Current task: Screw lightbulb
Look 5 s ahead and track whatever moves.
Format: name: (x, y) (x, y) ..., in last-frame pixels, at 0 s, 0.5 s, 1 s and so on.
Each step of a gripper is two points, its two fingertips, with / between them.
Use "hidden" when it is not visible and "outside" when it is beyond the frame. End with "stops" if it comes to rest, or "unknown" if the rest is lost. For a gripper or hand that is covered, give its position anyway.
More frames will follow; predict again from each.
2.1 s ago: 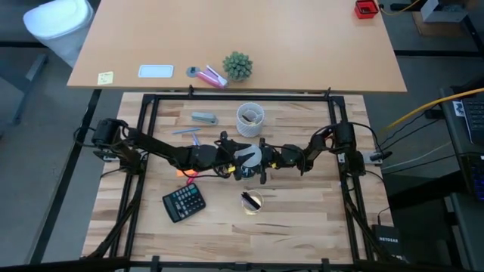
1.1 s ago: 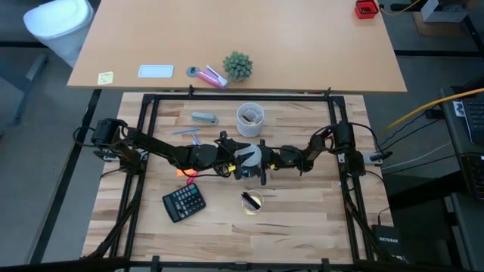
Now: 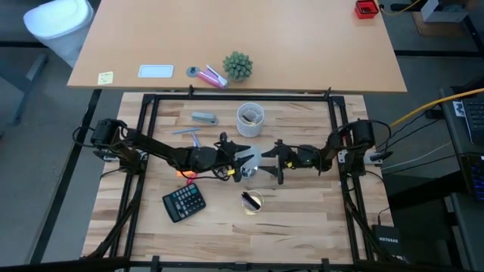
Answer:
white lightbulb: (248, 159) (248, 159) (248, 159) (248, 159) (248, 159) (247, 159) (244, 159) (268, 179) (280, 187) stops
chrome lamp base with cord: (247, 168) (247, 168) (247, 168) (247, 168) (247, 168) (247, 168) (232, 168) stops
robot's right gripper: (258, 166)/(259, 156) (262, 162)/(262, 151) (264, 158)/(263, 150) (259, 150)/(259, 150) (254, 150)/(254, 150) (253, 150)/(253, 150) (253, 151)/(253, 151) (253, 151)/(253, 151) (253, 153)/(253, 153) (267, 155)/(267, 155) (290, 171)/(290, 171)

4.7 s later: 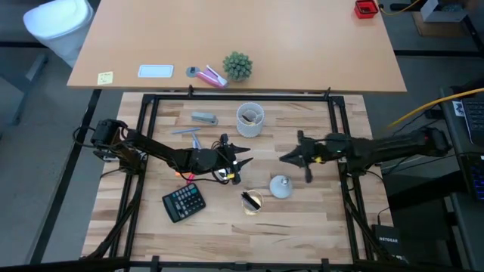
white lightbulb: (281, 187) (281, 186) (280, 184) (279, 181) (274, 178) (266, 174) (260, 167) (258, 162) (257, 159) (251, 156) (244, 155)
robot's left gripper: (250, 150)/(253, 158) (247, 153)/(250, 160) (247, 153)/(250, 160) (247, 153)/(250, 160) (247, 153)/(250, 160) (247, 153)/(250, 160) (247, 153)/(250, 161) (246, 154)/(249, 161) (247, 153)/(250, 160) (237, 146)/(239, 154) (214, 155)/(218, 161)
robot's right gripper: (280, 159)/(280, 159) (288, 181)/(288, 181) (281, 178)/(281, 178) (281, 158)/(281, 158) (281, 169)/(281, 169) (282, 173)/(282, 166) (271, 169)/(272, 159) (265, 165)/(266, 157) (262, 163)/(263, 156) (255, 159)/(256, 152) (250, 156)/(251, 149)

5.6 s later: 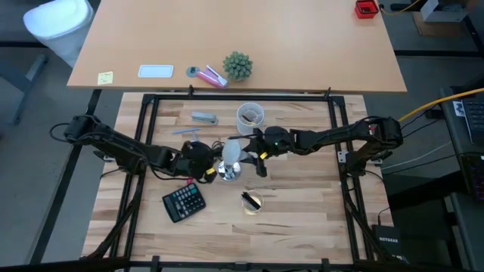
white lightbulb: (234, 153) (225, 156) (223, 157) (225, 158) stops
robot's left gripper: (212, 154)/(216, 160) (213, 151)/(218, 156) (214, 153)/(218, 159) (214, 153)/(218, 159) (214, 153)/(219, 159) (214, 153)/(218, 159) (207, 152)/(211, 157) (222, 147)/(226, 153) (228, 147)/(233, 153) stops
robot's right gripper: (240, 159)/(239, 152) (228, 163)/(228, 156) (223, 165)/(222, 158) (223, 167)/(223, 159) (224, 165)/(224, 158) stops

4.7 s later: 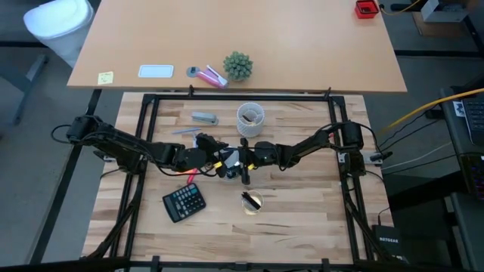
robot's right gripper: (224, 167)/(225, 157) (228, 167)/(229, 157) (236, 164)/(236, 154) (237, 164)/(238, 153) (237, 164)/(238, 153) (238, 160)/(238, 157) (238, 159)/(238, 159) (244, 152)/(244, 152) (237, 153)/(237, 153) (236, 152)/(236, 152) (234, 156)/(234, 156)

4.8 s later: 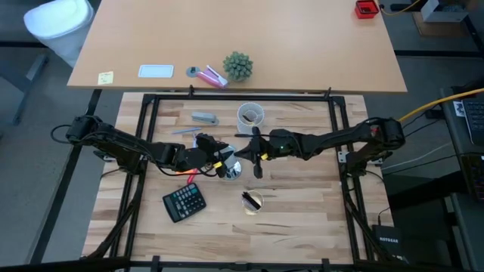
white lightbulb: (226, 157) (226, 157) (226, 158) (242, 166) (259, 170) (261, 180) (262, 182) (258, 175) (252, 164) (250, 162) (250, 160)
chrome lamp base with cord: (230, 170) (230, 170) (218, 166) stops
robot's left gripper: (228, 148)/(232, 154) (228, 148)/(232, 154) (231, 148)/(234, 154) (230, 148)/(234, 154) (229, 147)/(233, 153) (242, 155)/(244, 162) (246, 160)/(248, 167) stops
robot's right gripper: (234, 154)/(234, 154) (234, 156)/(234, 156) (235, 157)/(235, 157) (235, 157)/(235, 157) (243, 153)/(243, 153) (285, 151)/(285, 151) (275, 179)/(275, 179) (264, 177)/(264, 177) (256, 160)/(256, 160) (251, 153)/(251, 153) (249, 162)/(249, 162)

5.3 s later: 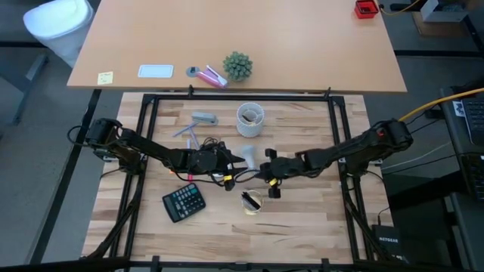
white lightbulb: (249, 158) (245, 158) (242, 157) (238, 157) (236, 156) (240, 157) stops
chrome lamp base with cord: (218, 169) (218, 169) (219, 169) (219, 168) (222, 168) (215, 154) (215, 149) (216, 151) stops
robot's left gripper: (245, 161)/(247, 168) (244, 158)/(247, 164) (246, 160)/(250, 161) (253, 173)/(256, 175) (226, 178)/(231, 178) (220, 159)/(227, 159) (232, 158)/(238, 158) (231, 159)/(236, 159) (231, 159)/(236, 159) (235, 161)/(241, 161) (237, 162)/(242, 163)
robot's right gripper: (255, 176)/(255, 176) (259, 157)/(259, 157) (260, 152)/(260, 152) (254, 161)/(254, 161) (251, 161)/(251, 161) (248, 163)/(248, 163) (241, 169)/(241, 169) (247, 163)/(247, 163) (253, 149)/(253, 149) (251, 153)/(251, 153) (243, 163)/(243, 163)

